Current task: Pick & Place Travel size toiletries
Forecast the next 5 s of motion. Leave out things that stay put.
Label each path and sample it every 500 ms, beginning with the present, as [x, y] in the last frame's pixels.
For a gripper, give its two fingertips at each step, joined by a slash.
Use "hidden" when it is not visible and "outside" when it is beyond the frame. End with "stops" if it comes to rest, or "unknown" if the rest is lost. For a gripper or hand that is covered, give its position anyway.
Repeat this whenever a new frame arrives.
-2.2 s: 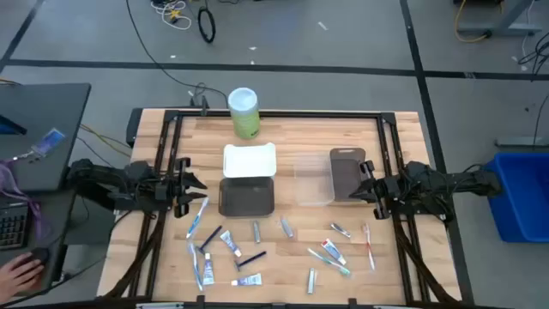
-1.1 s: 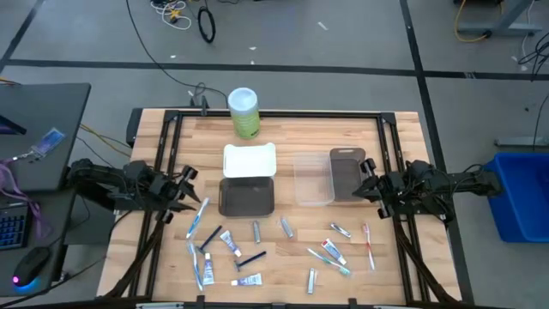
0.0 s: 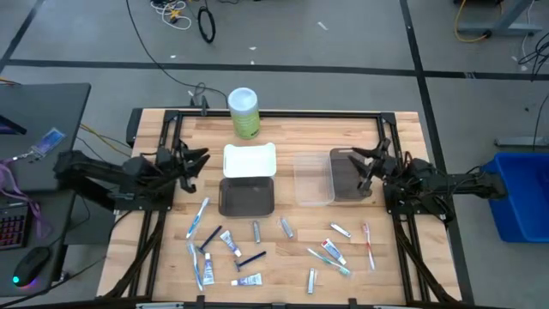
silver nail clipper: [341, 230] [341, 230] [341, 230] hidden hidden hidden hidden hidden hidden [311, 182] [311, 182]
robot's left gripper: [210, 150]/[211, 156] [239, 167]/[240, 174] [241, 177]/[243, 184] [241, 177]/[243, 185] [242, 183]/[244, 191] stops
robot's right gripper: [348, 156]/[351, 149] [344, 173]/[344, 163] [332, 202]/[329, 191] [352, 237]/[352, 228] [345, 237]/[347, 225] [339, 231]/[341, 225] [320, 219]/[321, 216] [309, 180]/[310, 177] [312, 184]/[314, 174] [324, 235]/[324, 224] [322, 261]/[321, 248]

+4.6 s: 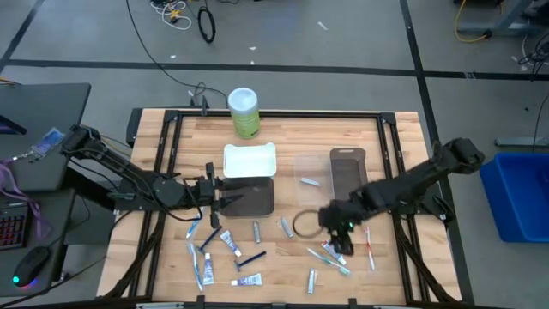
green and white toothbrush: [329, 262] [329, 262] [329, 262] [318, 258] [336, 207] [351, 171] [347, 178] stops
robot's left gripper: [243, 188]/[244, 195] [243, 187]/[244, 195] [244, 197]/[244, 205] [244, 199]/[244, 207] [244, 199]/[244, 207] [244, 199]/[244, 207] [244, 199]/[244, 207] [251, 197]/[251, 204] [233, 185]/[235, 191] [211, 224]/[214, 228] [209, 240]/[214, 245]
robot's right gripper: [330, 245]/[329, 235] [321, 264]/[320, 251] [317, 266]/[316, 256] [309, 259]/[309, 259] [319, 200]/[320, 199] [346, 166]/[348, 164] [337, 167]/[343, 161] [308, 176]/[312, 165] [309, 171]/[312, 160] [314, 174]/[317, 163] [314, 173]/[317, 164]

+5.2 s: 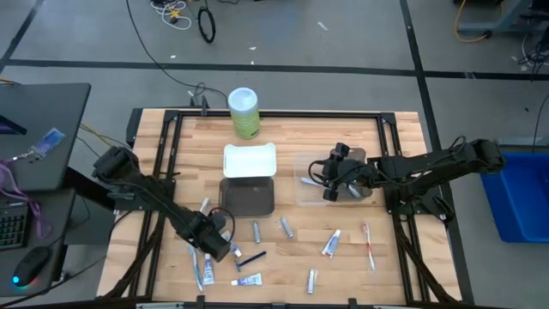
robot's left gripper: [208, 240]/[212, 244] [207, 239]/[211, 243] [209, 248]/[210, 249] [226, 209]/[227, 211] [247, 151]/[248, 152] [242, 156]/[242, 158] [243, 155]/[245, 162] [269, 176]/[270, 183] [259, 223]/[260, 231] [245, 236]/[247, 243] [252, 223]/[254, 231]
robot's right gripper: [314, 173]/[316, 163] [312, 173]/[315, 162] [313, 172]/[315, 163] [311, 172]/[314, 162] [308, 170]/[310, 160] [308, 169]/[310, 161] [313, 194]/[312, 186] [312, 196]/[311, 185] [312, 196]/[311, 185] [313, 196]/[312, 186] [319, 240]/[313, 231]

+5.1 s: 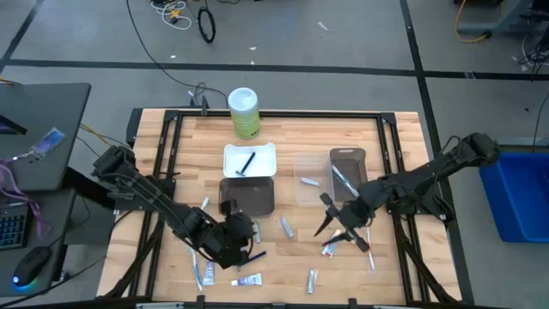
small toothpaste tube: [331, 244] [331, 244] [331, 244] [331, 244] [330, 246] [304, 210] [298, 189] [295, 187] [293, 186] [290, 186] [275, 188]
robot's left gripper: [255, 225]/[257, 233] [264, 238]/[263, 247] [269, 235]/[268, 244] [269, 234]/[269, 242] [269, 232]/[270, 240] [277, 206]/[281, 211] [281, 193]/[285, 197] [282, 182]/[287, 186] [286, 184]/[287, 185] [285, 186]/[285, 186] [270, 186]/[270, 186]
robot's right gripper: [322, 247]/[315, 237] [320, 267]/[311, 256] [330, 246]/[324, 235] [338, 248]/[329, 237] [333, 248]/[330, 245] [302, 210]/[302, 207] [296, 190]/[296, 187] [294, 188]/[294, 185] [292, 184]/[293, 181] [292, 187]/[293, 178] [294, 189]/[295, 176]

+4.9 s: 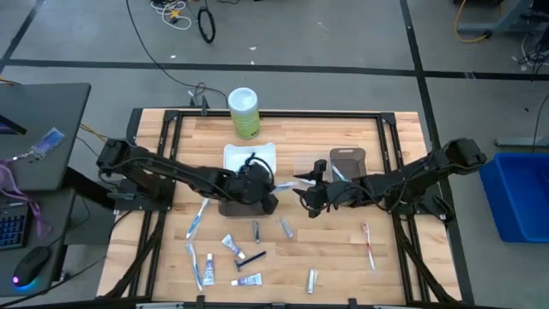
small toothpaste tube: [283, 186] [244, 197] hidden hidden hidden hidden hidden hidden hidden hidden hidden
red and white toothbrush: [370, 247] [370, 247] [370, 247] [370, 247] [370, 247] [370, 247] [370, 247] [368, 242] [354, 189] [344, 171] [340, 173]
robot's left gripper: [275, 186]/[275, 186] [237, 196]/[238, 196] [248, 201]/[249, 202] [253, 193]/[255, 199] [269, 199]/[270, 205] [269, 197]/[270, 202] [269, 200]/[270, 204] stops
robot's right gripper: [293, 189]/[294, 176] [295, 188]/[296, 175] [294, 190]/[295, 178] [294, 193]/[294, 180] [305, 219]/[303, 207] [366, 236]/[373, 227] [365, 233]/[373, 229] [362, 232]/[362, 232] [341, 180]/[342, 180] [345, 159]/[346, 158] [338, 158]/[343, 152]

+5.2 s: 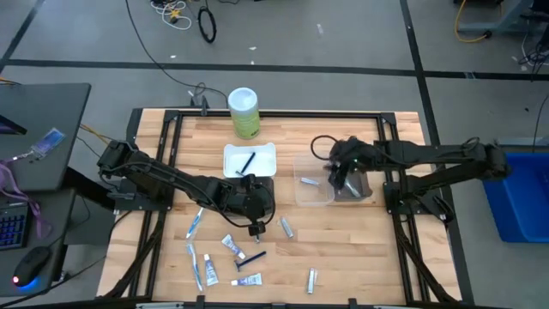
robot's left gripper: [270, 202]/[271, 207] [270, 203]/[271, 207] [270, 204]/[271, 208] [267, 217]/[268, 222] [267, 230]/[268, 234] [267, 231]/[267, 236] [268, 227]/[269, 232] [268, 226]/[270, 235] [265, 229]/[268, 238] [252, 243]/[256, 251] [254, 256]/[257, 264]
robot's right gripper: [325, 166]/[330, 159] [307, 224]/[306, 216] [314, 257]/[309, 247] [317, 287]/[309, 279] [312, 289]/[306, 283] [299, 249]/[298, 246] [308, 179]/[309, 175] [311, 181]/[313, 174] [294, 177]/[297, 166] [289, 173]/[291, 163] [288, 173]/[290, 162]

